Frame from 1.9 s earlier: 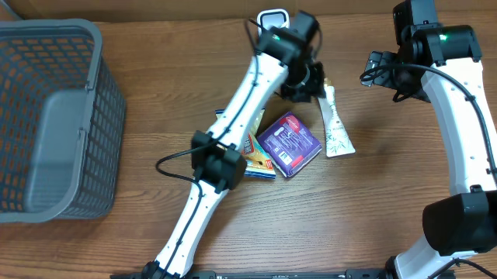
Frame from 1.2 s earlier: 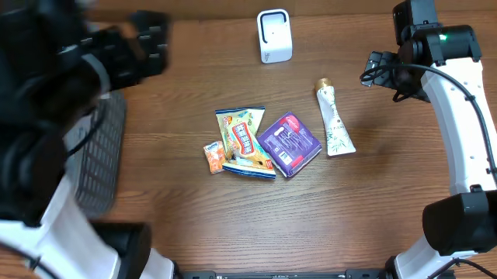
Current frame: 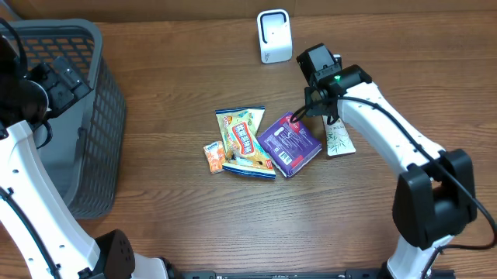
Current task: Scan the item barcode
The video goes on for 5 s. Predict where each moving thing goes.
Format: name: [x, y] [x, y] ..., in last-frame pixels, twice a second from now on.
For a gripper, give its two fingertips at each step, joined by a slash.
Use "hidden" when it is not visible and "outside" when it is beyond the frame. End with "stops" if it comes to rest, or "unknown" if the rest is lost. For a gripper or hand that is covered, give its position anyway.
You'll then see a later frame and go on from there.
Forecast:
purple and pink pack: [290, 144] [290, 144] [290, 144] [290, 144] [290, 144] [290, 144] [290, 144] [290, 144] [289, 143] [317, 121] [324, 116]
robot's right gripper: [319, 104]/[342, 103] [326, 107]/[332, 107] [332, 114]/[332, 114] [320, 105]/[335, 103] [329, 118]/[341, 116] [294, 111]/[322, 106] [281, 127]/[302, 121] [290, 124]/[307, 123] [298, 127]/[300, 127] [326, 104]/[326, 104] [283, 111]/[284, 111]

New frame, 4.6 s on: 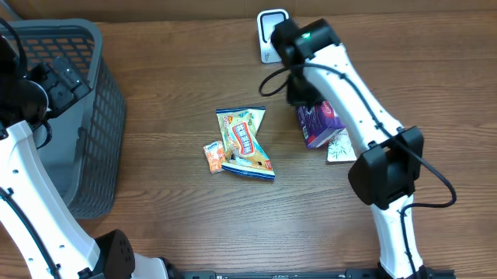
purple and pink pack: [323, 117] [324, 116] [325, 115] [303, 118] [275, 119] [266, 118] [280, 120] [303, 122] [302, 123] [301, 126] [302, 128]
robot's right gripper: [314, 105]/[314, 105] [298, 103]/[301, 103] [381, 94]/[381, 94] [327, 114]/[327, 114] [277, 122]/[277, 122] [281, 120]/[281, 120] [277, 125]/[277, 125] [295, 104]/[325, 102] [295, 118]/[315, 114] [295, 115]/[324, 111] [301, 119]/[326, 117]

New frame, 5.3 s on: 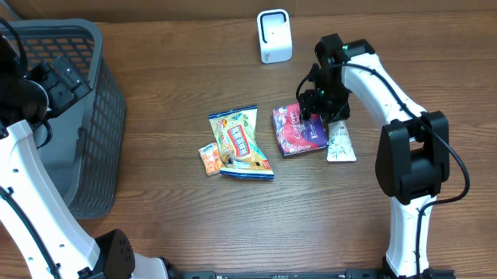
purple and pink pack: [300, 129] [301, 129] [302, 129] [304, 129] [301, 120] [290, 80] [276, 32] [273, 14] [309, 15] [414, 41] [495, 80]
robot's right gripper: [301, 122]/[325, 122] [293, 123]/[315, 123] [297, 111]/[325, 110] [300, 124]/[327, 125] [309, 123]/[312, 123] [292, 83]/[292, 83] [285, 15]/[285, 15] [290, 24]/[290, 24] [297, 17]/[297, 17] [471, 54]/[471, 54] outside

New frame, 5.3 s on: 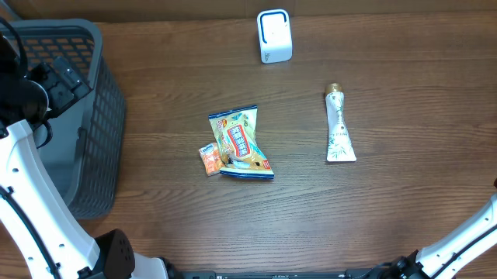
white tube with gold cap: [338, 125] [338, 125] [338, 125] [336, 120] [318, 80] [276, 29] [278, 23] [279, 18] [317, 14] [428, 12] hidden
robot's right gripper: outside [394, 64]/[411, 74] [326, 109]/[353, 108] [335, 118]/[340, 117] [320, 60]/[321, 60] [272, 13]/[273, 13] [282, 14]/[282, 14] [303, 5]/[303, 5] [301, 10]/[301, 10] [457, 0]/[457, 0] outside

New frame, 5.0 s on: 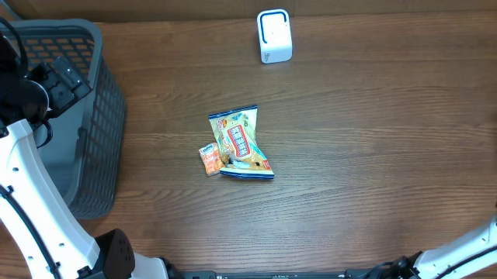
yellow snack bag: [240, 143] [240, 143] [240, 143] [242, 144] [248, 147] [256, 153] [270, 172] [272, 176] [270, 175] [275, 170] [282, 163]
robot's right gripper: outside outside [457, 73]/[465, 95] [279, 109]/[288, 109] [247, 159]/[247, 159] [264, 151]/[265, 150] [288, 188]/[288, 188] [268, 159]/[268, 159] [274, 135]/[274, 135] [260, 180]/[260, 180] [279, 142]/[280, 142]

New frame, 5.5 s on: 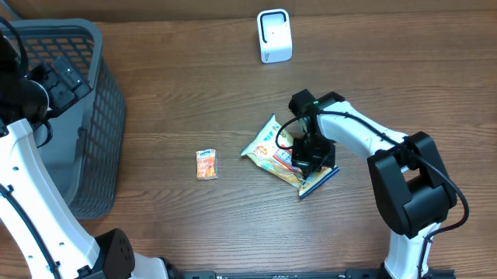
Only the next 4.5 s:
yellow snack bag: [289, 157] [296, 160] [302, 179] [299, 171] [293, 137] [309, 131] [314, 136] [315, 138] [320, 136] [327, 133]
robot's right gripper: [308, 174]/[308, 174] [295, 143]/[296, 143] [297, 152]/[298, 152] [306, 182]/[314, 182] [303, 134]/[310, 137] [328, 147]/[332, 149] [337, 161]/[340, 162] [288, 148]/[317, 137] [294, 157]/[317, 145] [310, 148]/[322, 144]

